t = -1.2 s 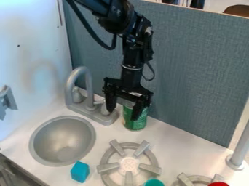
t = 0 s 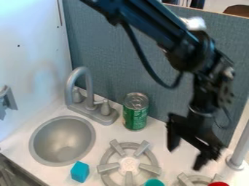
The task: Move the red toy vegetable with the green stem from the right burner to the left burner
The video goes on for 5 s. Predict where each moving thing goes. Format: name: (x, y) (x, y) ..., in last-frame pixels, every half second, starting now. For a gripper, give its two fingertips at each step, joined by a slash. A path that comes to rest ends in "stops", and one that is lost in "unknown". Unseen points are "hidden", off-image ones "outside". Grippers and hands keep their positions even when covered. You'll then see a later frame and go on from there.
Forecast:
red toy vegetable with green stem: (218, 185) (218, 185) (218, 185) hidden hidden hidden (198, 173) (167, 153) (130, 134) (125, 152) (125, 158)
black robot gripper: (171, 151)/(196, 169) (195, 175)/(220, 185) (206, 184)/(232, 185) outside outside outside (192, 169)/(204, 177) (160, 148)/(172, 156) (126, 129)/(136, 136) (123, 146)/(132, 153) (123, 151)/(135, 160)

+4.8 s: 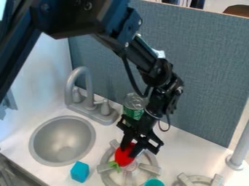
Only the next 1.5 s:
red toy vegetable with green stem: (124, 156) (126, 160) (129, 161) (130, 160)
black robot gripper: (123, 150)/(131, 157) (123, 154)/(140, 166) (110, 142)/(132, 155) (86, 138)/(110, 151)

